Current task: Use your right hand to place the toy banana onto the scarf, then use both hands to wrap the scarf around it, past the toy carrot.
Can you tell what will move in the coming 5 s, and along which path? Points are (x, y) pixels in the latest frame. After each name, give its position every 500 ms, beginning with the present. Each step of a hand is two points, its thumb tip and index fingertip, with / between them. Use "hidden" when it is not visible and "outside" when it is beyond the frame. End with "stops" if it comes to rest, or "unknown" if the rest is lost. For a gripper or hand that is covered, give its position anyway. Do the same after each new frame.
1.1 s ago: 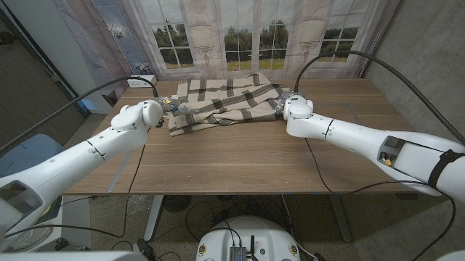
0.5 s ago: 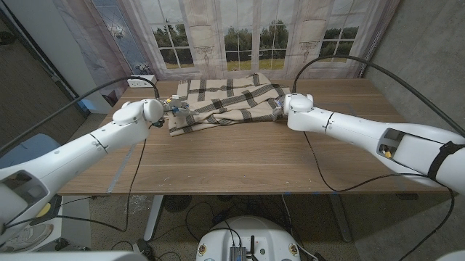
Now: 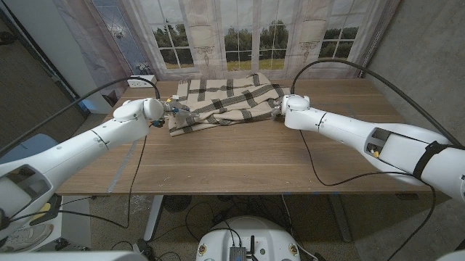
beige plaid scarf: (225, 103) (223, 103) (221, 103) (219, 103) (218, 103) (217, 103) (214, 103) (211, 102) (207, 101) (203, 101) (201, 103)
left robot hand: (199, 117)/(189, 110) (200, 119)/(189, 112) (201, 121)/(190, 114) (202, 123)/(190, 116) (200, 124)/(190, 117) stops
right robot hand: (273, 118)/(276, 111) (269, 113)/(270, 107) (265, 109)/(264, 102) (261, 104)/(257, 98) (249, 97)/(244, 93) (238, 91)/(232, 88) (228, 85)/(222, 82) (217, 80)/(211, 76) (202, 77)/(196, 74) (189, 78)/(183, 75) (179, 85)/(172, 81)

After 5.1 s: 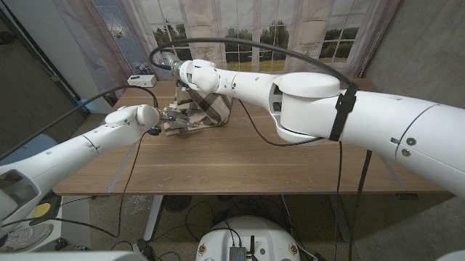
left robot hand: (198, 125)/(188, 119) (197, 126)/(187, 120) (196, 126)/(187, 119) (198, 124)/(188, 116) (198, 117)/(186, 106) (197, 110)/(185, 99) (195, 103)/(183, 92) (192, 96)/(182, 87) (188, 89)/(180, 81) (186, 83)/(180, 77) (185, 79)/(180, 75)
right robot hand: (177, 86)/(170, 82) (174, 94)/(163, 89) (171, 100)/(148, 90) (166, 103)/(128, 82) (163, 98)/(143, 75) (166, 86)/(157, 64) (173, 73)/(170, 53) (191, 63)/(191, 49) (210, 54)/(211, 44) (228, 54)/(228, 47) (239, 55)/(238, 50)

